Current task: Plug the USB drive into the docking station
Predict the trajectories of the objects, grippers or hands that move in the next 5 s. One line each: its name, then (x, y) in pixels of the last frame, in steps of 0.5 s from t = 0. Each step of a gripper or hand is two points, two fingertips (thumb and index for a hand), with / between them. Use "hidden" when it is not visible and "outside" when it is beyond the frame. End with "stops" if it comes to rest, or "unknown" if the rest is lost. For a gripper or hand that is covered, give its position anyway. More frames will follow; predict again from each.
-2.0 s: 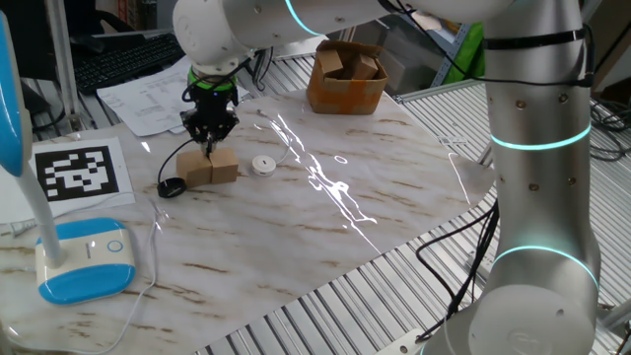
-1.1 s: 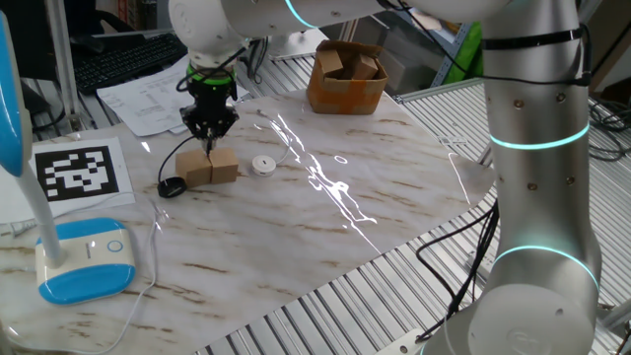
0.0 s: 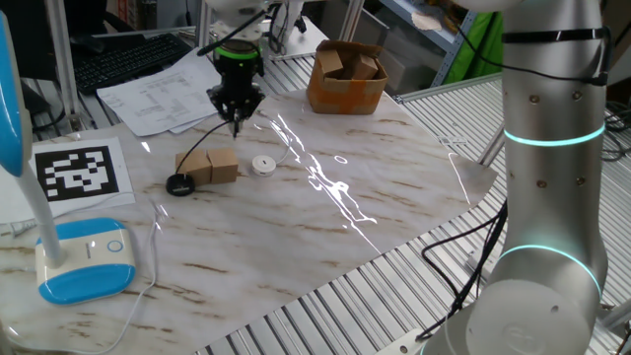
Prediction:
black round USB device with cable: (195, 158) (206, 161) (219, 166) (222, 167) stops
gripper: (239, 133)/(242, 132) (253, 142)/(255, 142) (264, 145)/(266, 145) (264, 149)/(266, 148) (264, 151)/(266, 151) (266, 153)/(268, 153) stops

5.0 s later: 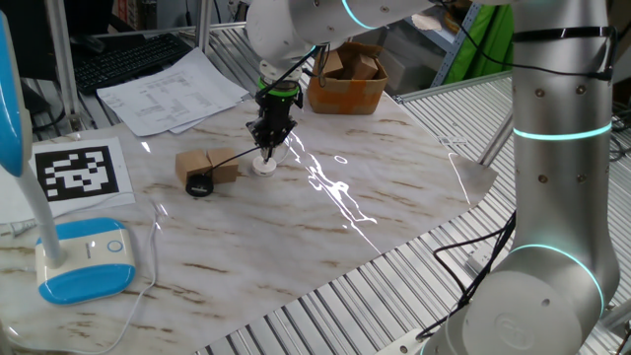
gripper: (266, 156)/(268, 156) (266, 156)/(268, 156) (266, 156)/(268, 156) (265, 158)/(267, 158) (265, 158)/(267, 158) (263, 161)/(267, 160) (258, 161)/(273, 158) (257, 154)/(278, 150) (261, 146)/(276, 144) (263, 138)/(278, 136) (262, 132)/(277, 130)

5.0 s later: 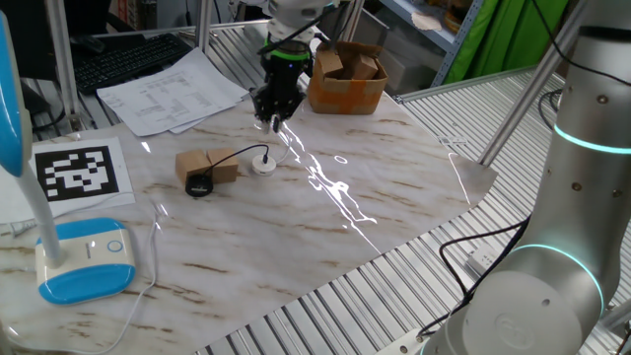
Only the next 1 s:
human hand: outside (107, 13)/(114, 19) (147, 22)/(157, 24)

